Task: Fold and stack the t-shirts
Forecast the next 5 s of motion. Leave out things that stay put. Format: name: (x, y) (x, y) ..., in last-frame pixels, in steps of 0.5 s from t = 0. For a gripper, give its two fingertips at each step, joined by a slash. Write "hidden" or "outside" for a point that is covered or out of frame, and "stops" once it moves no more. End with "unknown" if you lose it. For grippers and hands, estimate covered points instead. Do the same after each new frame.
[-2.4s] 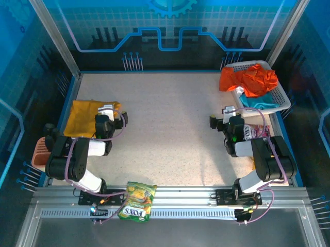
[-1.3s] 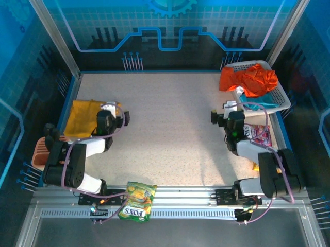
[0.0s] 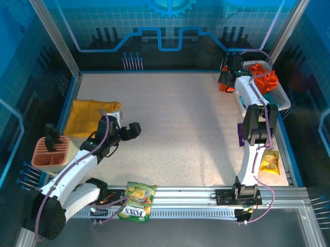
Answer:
orange t-shirt: (249, 80) (249, 80) (249, 80) (249, 80) (249, 80) (248, 80) (242, 82) (237, 85) (238, 88) stops
robot's left gripper: (122, 130)/(138, 126) (124, 131)/(139, 128) (125, 132)/(141, 128) (126, 134)/(142, 130) (127, 133)/(142, 129) (126, 133)/(142, 129) (128, 134)/(143, 130) (130, 125)/(145, 121) (131, 124)/(146, 120) (131, 127)/(147, 123) (131, 129)/(146, 125)
robot's right gripper: (224, 80)/(235, 84) (228, 83)/(236, 85) (228, 87)/(238, 88) (222, 87)/(234, 88) (225, 89)/(235, 90) (231, 86)/(231, 86) (235, 55)/(235, 55) (190, 46)/(190, 46) (194, 69)/(213, 66) (215, 105)/(233, 109) (213, 106)/(225, 111)

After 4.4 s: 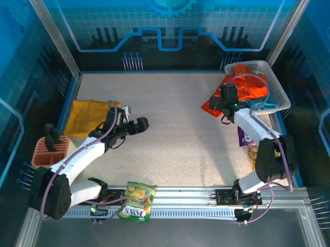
orange t-shirt: (238, 90) (238, 90) (237, 87) (207, 78) (186, 105) (179, 127) (179, 127) (176, 123) (174, 119) stops
robot's left gripper: (131, 127)/(146, 123) (131, 129)/(146, 125) (130, 129)/(145, 125) (129, 128)/(145, 124) (126, 124)/(142, 120) (129, 129)/(145, 126) (154, 135)/(167, 132) (169, 122)/(170, 122) (168, 110)/(170, 109) (169, 114)/(171, 113) (156, 116)/(169, 113)
robot's right gripper: (215, 102)/(233, 105) (214, 107)/(227, 112) (217, 104)/(217, 104) (199, 64)/(199, 64) (190, 83)/(191, 83) (195, 118)/(212, 120) (192, 134)/(209, 135) (195, 135)/(211, 136) (172, 131)/(189, 127) (163, 130)/(176, 129) (189, 121)/(189, 121)

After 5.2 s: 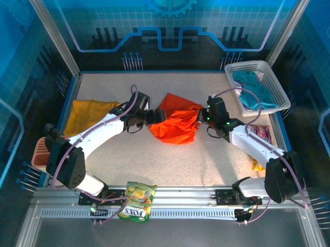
orange t-shirt: (176, 119) (179, 119) (181, 118) (182, 117) (180, 108) (176, 94) (158, 85) (170, 96) (186, 121) stops
robot's left gripper: (149, 121)/(163, 118) (152, 127)/(166, 122) (161, 130)/(175, 125) (167, 125)/(167, 125) (131, 91)/(132, 91) (121, 72)/(122, 72) (109, 43)/(109, 44) (134, 48)/(134, 49) (179, 97)/(188, 101) (139, 119)/(154, 120) (135, 125)/(149, 124)
robot's right gripper: (200, 113)/(200, 113) (210, 115)/(210, 115) (212, 118)/(212, 118) (217, 117)/(217, 117) (231, 103)/(231, 103) (233, 94)/(233, 94) (219, 84)/(219, 84) (232, 103)/(232, 103) (238, 115)/(249, 123) (207, 116)/(223, 120) (203, 126)/(217, 130)

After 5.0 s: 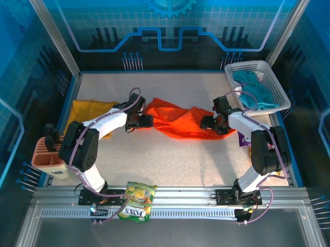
orange t-shirt: (186, 121) (186, 121) (183, 104) (171, 71) (181, 102) (184, 124) (187, 126) (187, 126) (187, 126) (187, 126) (192, 132)
robot's left gripper: (135, 125)/(149, 124) (141, 123)/(143, 123) (132, 74)/(133, 74) (121, 56)/(121, 56) (129, 112)/(130, 112) (123, 136)/(130, 137) (145, 153)/(152, 153) (142, 116)/(153, 114) (136, 95)/(147, 93) (144, 95)/(144, 95) (157, 115)/(158, 115)
robot's right gripper: (203, 127)/(217, 130) (211, 132)/(213, 132) (218, 83)/(218, 83) (232, 57)/(232, 57) (232, 112)/(232, 112) (232, 136)/(241, 138) (222, 129)/(238, 134) (204, 120)/(220, 123) (204, 114)/(220, 117) (207, 116)/(223, 119) (210, 115)/(226, 119)

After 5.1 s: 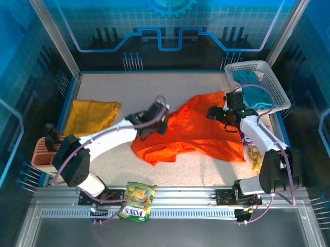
orange t-shirt: (193, 133) (193, 133) (193, 133) (193, 133) (192, 132) (189, 129) (179, 118) (175, 114) stops
robot's left gripper: (160, 123)/(163, 124) (140, 126)/(151, 126) (157, 138)/(164, 136) (160, 145)/(166, 143) (162, 142)/(164, 141) (154, 108)/(155, 108) (138, 65)/(143, 66) (129, 102)/(143, 104) (129, 140)/(136, 138) (133, 141)/(138, 139) (130, 141)/(135, 140)
robot's right gripper: (210, 115)/(226, 119) (209, 116)/(224, 121) (208, 118)/(223, 123) (207, 119)/(221, 123) (207, 120)/(221, 124) (207, 120)/(221, 124) (207, 121)/(221, 126) (207, 123)/(221, 128) (207, 130)/(220, 135) stops

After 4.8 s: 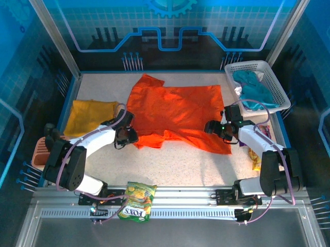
orange t-shirt: (175, 114) (174, 115) (174, 116) (173, 117) (174, 121) (174, 122) (173, 120) (173, 120) (173, 120) (173, 120) (175, 121)
robot's left gripper: (130, 141)/(135, 139) (132, 141)/(134, 140) (134, 141)/(134, 141) (141, 161)/(141, 161) (128, 160)/(138, 156) (135, 145)/(143, 143) (130, 137)/(140, 135) (125, 158)/(135, 153) (128, 169)/(138, 163) (135, 164)/(140, 161) (137, 163)/(138, 163)
robot's right gripper: (207, 129)/(220, 134) (207, 130)/(220, 134) (207, 130)/(220, 134) (209, 130)/(222, 134) (210, 130)/(224, 135) (215, 136)/(227, 142) (220, 131)/(235, 140) (223, 144)/(236, 151) (225, 147)/(234, 153) (225, 147)/(234, 153) (231, 152)/(231, 152)

